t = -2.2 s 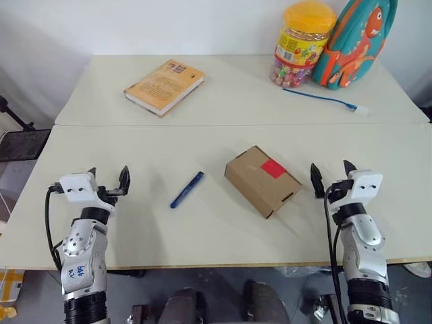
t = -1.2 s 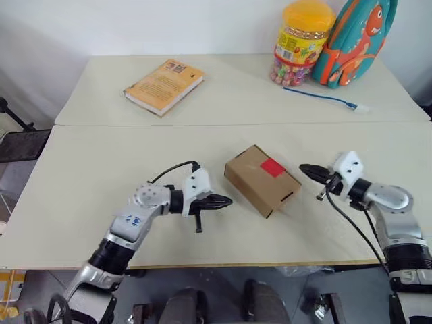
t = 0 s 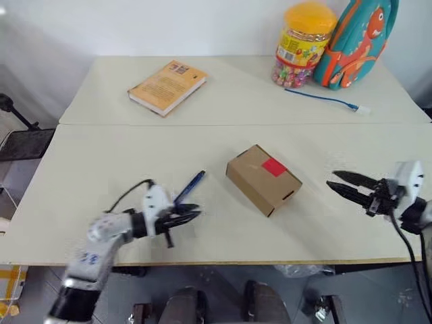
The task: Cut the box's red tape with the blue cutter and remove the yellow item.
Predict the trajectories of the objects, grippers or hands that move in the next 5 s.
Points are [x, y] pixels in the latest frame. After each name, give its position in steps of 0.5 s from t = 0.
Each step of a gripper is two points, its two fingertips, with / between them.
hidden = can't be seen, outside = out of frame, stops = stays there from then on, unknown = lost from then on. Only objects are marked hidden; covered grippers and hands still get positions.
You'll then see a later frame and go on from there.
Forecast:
blue cutter: [188, 189] [188, 189] [188, 189] [188, 189] [186, 193] [199, 210] [239, 239] [247, 245] [245, 247] [242, 250] [240, 254]
left gripper: [199, 206]/[202, 212] [175, 195]/[188, 207] [182, 187]/[202, 201] [186, 186]/[201, 197] [183, 193]/[187, 198] [194, 208]/[196, 214] [229, 233]/[229, 240] [237, 239]/[237, 247] [237, 241]/[237, 248] [236, 238]/[236, 255] [233, 242]/[233, 261]
right gripper: [326, 182]/[332, 171] [307, 201]/[318, 175] [291, 213]/[303, 177] [287, 220]/[302, 181] [290, 225]/[306, 186] [281, 235]/[292, 203] [265, 249]/[269, 240] [256, 246]/[257, 241] [249, 241]/[248, 237] [247, 244]/[246, 241] [252, 245]/[252, 242]

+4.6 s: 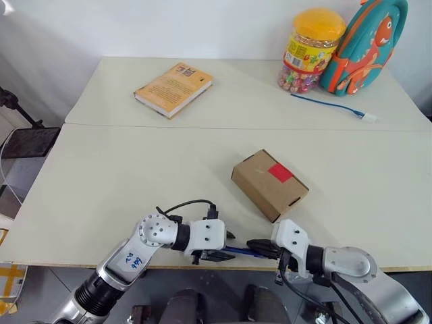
blue cutter: [241, 251] [240, 254] [241, 248] [242, 249] [243, 249] [241, 248] [238, 243] [243, 240] [244, 238] [261, 232] [255, 225]
left gripper: [236, 238]/[236, 257] [232, 244]/[232, 263] [232, 244]/[232, 253] [233, 244]/[233, 253] [234, 245]/[234, 253] [232, 244]/[232, 252] [227, 238]/[225, 247] [230, 234]/[229, 243] [231, 233]/[229, 241] [175, 204]/[177, 216] [180, 194]/[181, 214]
right gripper: [247, 245]/[246, 242] [254, 245]/[254, 242] [256, 248]/[257, 244] [252, 247]/[253, 243] [250, 244]/[251, 240] [254, 245]/[257, 239] [262, 252]/[273, 242] [247, 244]/[257, 238] [246, 242]/[252, 236] [267, 236]/[274, 230] [260, 229]/[266, 224]

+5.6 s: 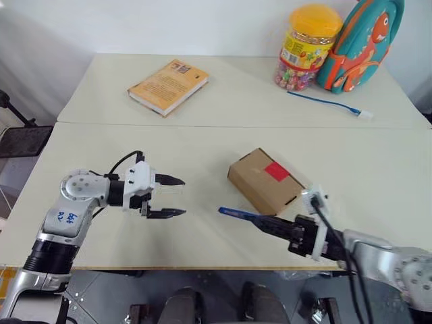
blue cutter: [248, 217] [243, 225] [245, 227] [240, 225] [232, 228] [219, 228] [223, 234] [222, 228] [222, 226] [225, 233] [223, 232]
left gripper: [186, 183]/[186, 211] [201, 194]/[201, 228] [223, 200]/[222, 233] [232, 200]/[231, 234] [227, 223]/[225, 232] [211, 223]/[212, 233] [214, 230]/[213, 238] [216, 223]/[215, 241] [219, 219]/[219, 239] [220, 228]/[220, 238] [216, 225]/[216, 239]
right gripper: [250, 221]/[257, 216] [245, 229]/[252, 224] [246, 231]/[253, 226] [241, 228]/[248, 223] [238, 231]/[244, 225] [263, 242]/[273, 234] [242, 240]/[245, 235] [245, 240]/[246, 237] [251, 240]/[252, 236] [255, 237]/[256, 234] [259, 237]/[259, 234]

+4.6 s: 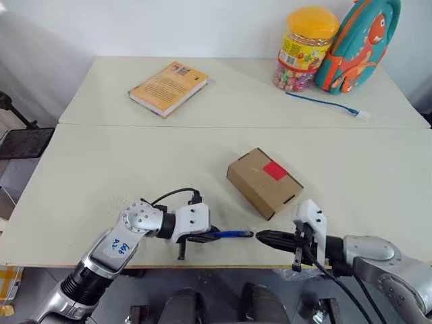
blue cutter: [226, 234] [223, 231] [219, 229] [220, 227] [221, 225] [222, 225] [222, 228] [222, 230] [222, 232] [223, 232] [223, 227]
left gripper: [220, 231]/[220, 238] [215, 224]/[215, 239] [210, 217]/[210, 240] [209, 217]/[209, 236] [212, 218]/[212, 231] [215, 221]/[215, 227] [214, 224]/[214, 231] [213, 226]/[213, 234] [214, 227]/[214, 236] [214, 227]/[214, 236] [214, 222]/[214, 231]
right gripper: [256, 236]/[257, 234] [259, 237]/[260, 234] [263, 238]/[263, 235] [255, 235]/[256, 232] [243, 232]/[244, 229] [236, 232]/[236, 228] [236, 231]/[237, 227] [237, 230]/[237, 226] [233, 230]/[234, 227] [228, 234]/[229, 229] [243, 236]/[249, 228]

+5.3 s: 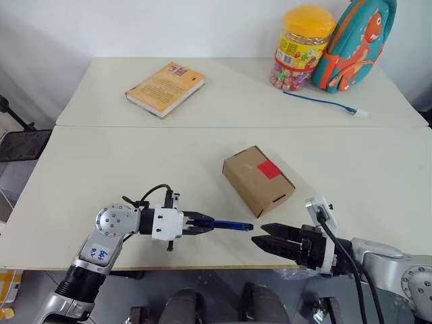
blue cutter: [223, 225] [228, 223] [229, 221] [231, 220] [297, 194] [315, 144] [308, 147] [302, 151] [300, 149] stops
left gripper: [215, 219]/[214, 229] [219, 216]/[218, 226] [220, 215]/[219, 225] [224, 207]/[223, 229] [194, 172]/[194, 175] [259, 167]/[259, 169] stops
right gripper: [251, 238]/[261, 227] [236, 229]/[248, 222] [237, 225]/[245, 219] [240, 223]/[246, 218] [313, 198]/[320, 192] [323, 147]/[330, 140] [315, 150]/[321, 144] [307, 153]/[312, 148] [304, 151]/[309, 146] stops

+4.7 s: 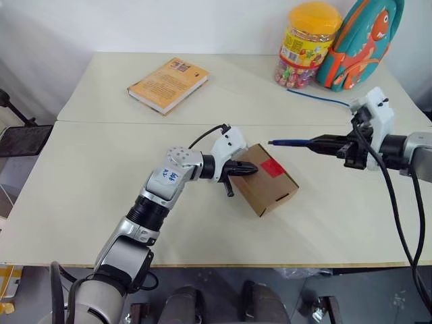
blue cutter: [302, 143] [296, 153] [298, 156] [301, 155] [304, 154] [310, 165] [315, 177] [325, 181] [373, 164] [354, 184] [354, 184]
left gripper: [258, 167]/[258, 170] [258, 168]/[258, 171] [259, 169]/[259, 172] [263, 170]/[263, 173] [269, 171]/[269, 174] [267, 172]/[267, 175] [266, 173]/[266, 176] [267, 177]/[267, 180] [224, 161]/[224, 163] [206, 186]/[206, 188] [220, 194]/[220, 196]
right gripper: [306, 145]/[311, 140] [300, 155]/[305, 150] [302, 158]/[307, 153] [306, 156]/[311, 150] [309, 155]/[315, 148] [318, 169]/[323, 162] [327, 184]/[332, 176] [343, 191]/[349, 184] [378, 182]/[387, 178] [366, 186]/[384, 182] [327, 172]/[336, 165]

